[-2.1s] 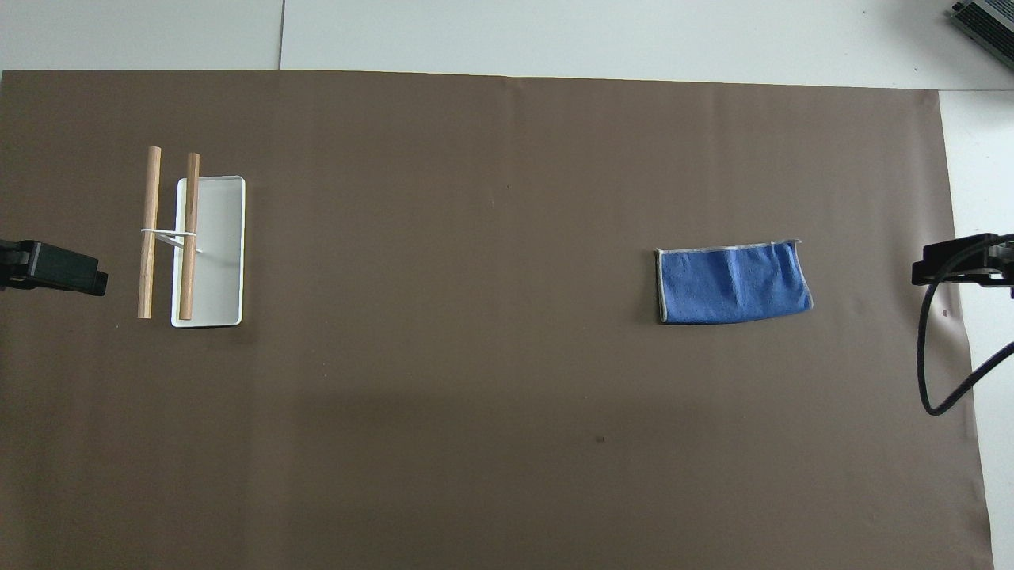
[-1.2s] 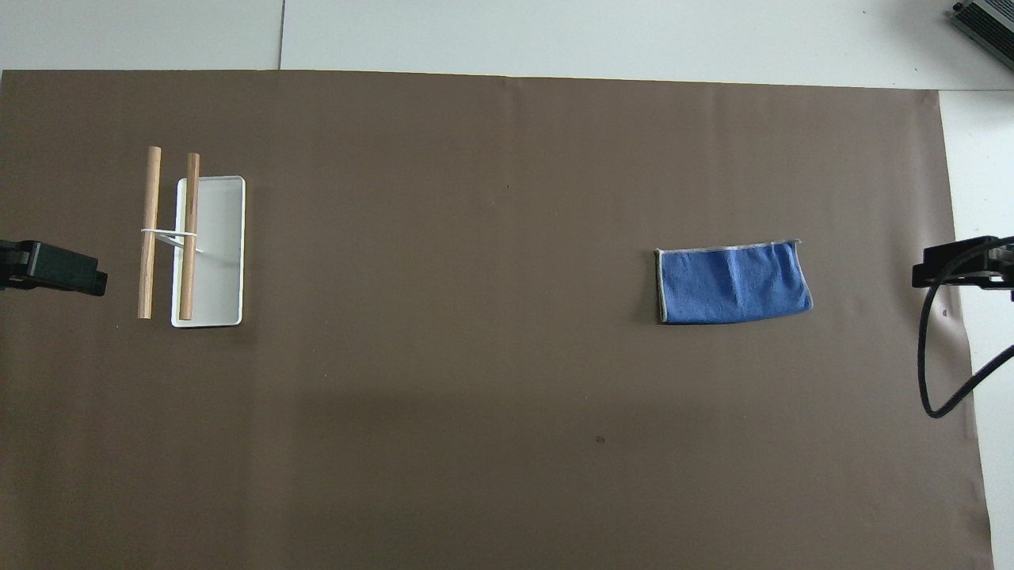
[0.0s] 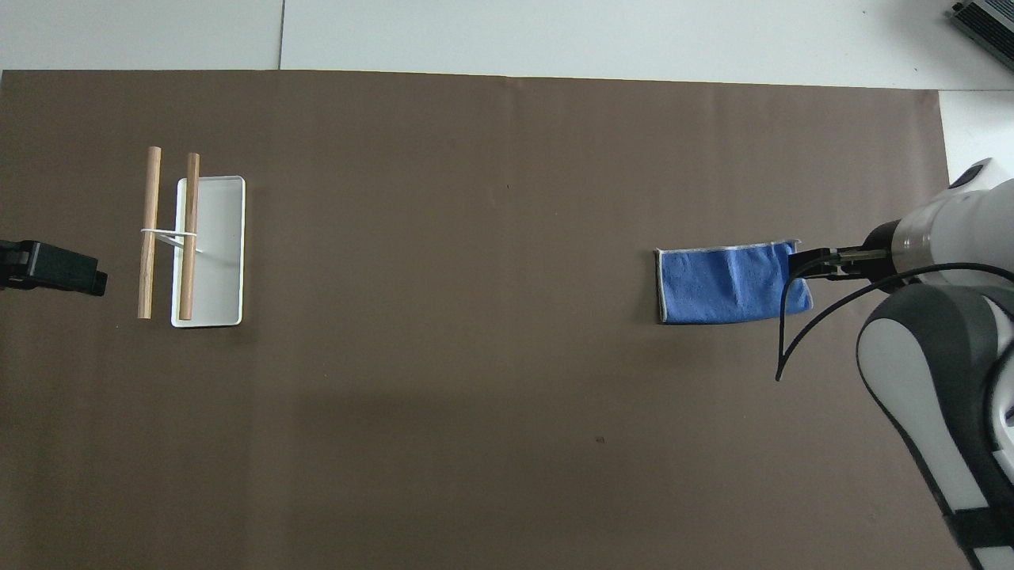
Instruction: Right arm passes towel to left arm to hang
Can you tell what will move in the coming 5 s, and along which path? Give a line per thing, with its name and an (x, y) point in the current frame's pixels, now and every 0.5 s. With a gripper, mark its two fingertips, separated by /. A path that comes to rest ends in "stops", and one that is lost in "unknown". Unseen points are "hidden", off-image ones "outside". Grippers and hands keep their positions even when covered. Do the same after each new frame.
blue towel: (734, 283) (734, 283) (734, 283) (733, 283) (730, 279) (709, 261) (655, 224) (567, 201) (476, 204) (426, 213) (415, 215)
left gripper: (106, 282)/(103, 287) (106, 282)/(103, 287) (106, 282)/(103, 287) (106, 282)/(103, 287) (106, 282)/(103, 287) (106, 282)/(103, 287) (106, 282)/(103, 287) (106, 282)/(103, 287) (113, 278)/(109, 283) (152, 256)/(139, 262) (258, 223)/(204, 280)
right gripper: (789, 263)/(808, 269) (730, 261)/(760, 268) (704, 271)/(744, 274) (710, 277)/(738, 277) (717, 272)/(727, 274) (709, 253)/(717, 257) (669, 213)/(674, 218) (580, 191)/(584, 196) (490, 189)/(495, 194) (443, 195)/(446, 200) (431, 196)/(434, 201)

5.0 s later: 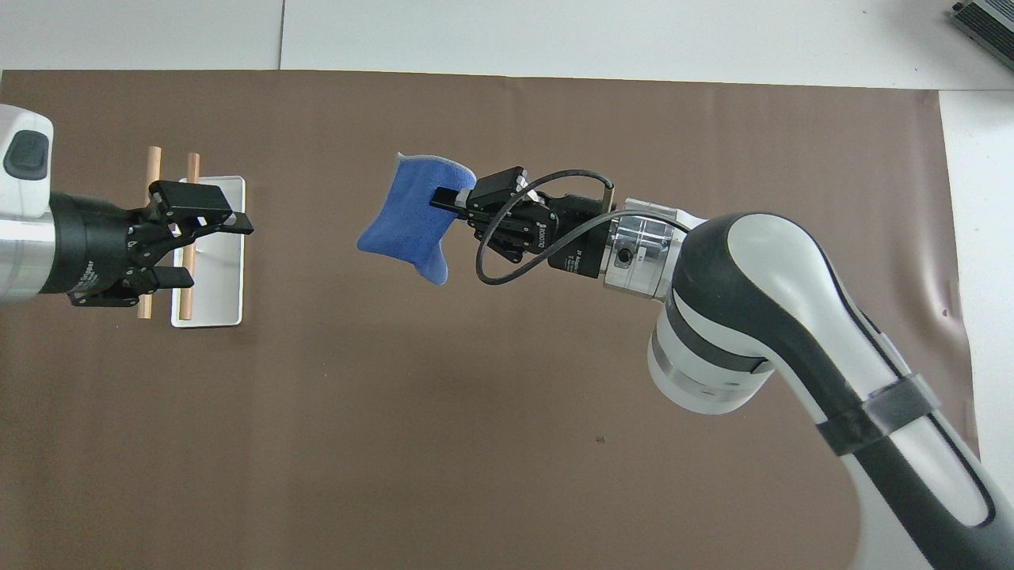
blue towel: (415, 215) (417, 215) (418, 214) (418, 211) (423, 206) (312, 193) (257, 197) (174, 195) (147, 208) (166, 209) (181, 210)
left gripper: (252, 225)/(193, 279) (321, 210)/(311, 296) (381, 199)/(399, 283) (392, 198)/(386, 243) (385, 192)/(377, 206) (298, 161)/(292, 170) (208, 153)/(202, 162) (121, 161)/(116, 170) (63, 187)/(62, 199) (55, 191)/(91, 247) (29, 182)/(72, 247)
right gripper: (431, 196)/(434, 201) (433, 195)/(436, 199) (434, 195)/(437, 199) (436, 193)/(439, 198) (443, 187)/(454, 202) (464, 181)/(483, 198) (554, 173)/(575, 186) (631, 183)/(655, 193) (725, 178)/(747, 189) (871, 223)/(885, 229) (887, 245)/(899, 248)

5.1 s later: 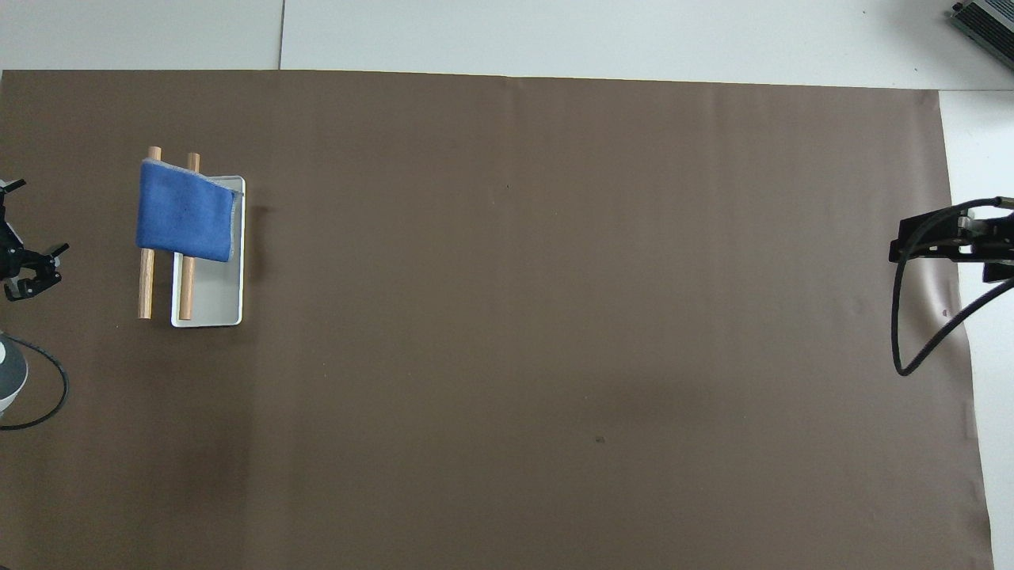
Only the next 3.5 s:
left gripper: (24, 181)/(68, 247) (63, 156)/(74, 220) (175, 167)/(144, 199) (184, 184)/(158, 191) (166, 230)/(148, 232) (166, 261)/(151, 261) (165, 269)/(152, 269) (153, 278)/(143, 278)

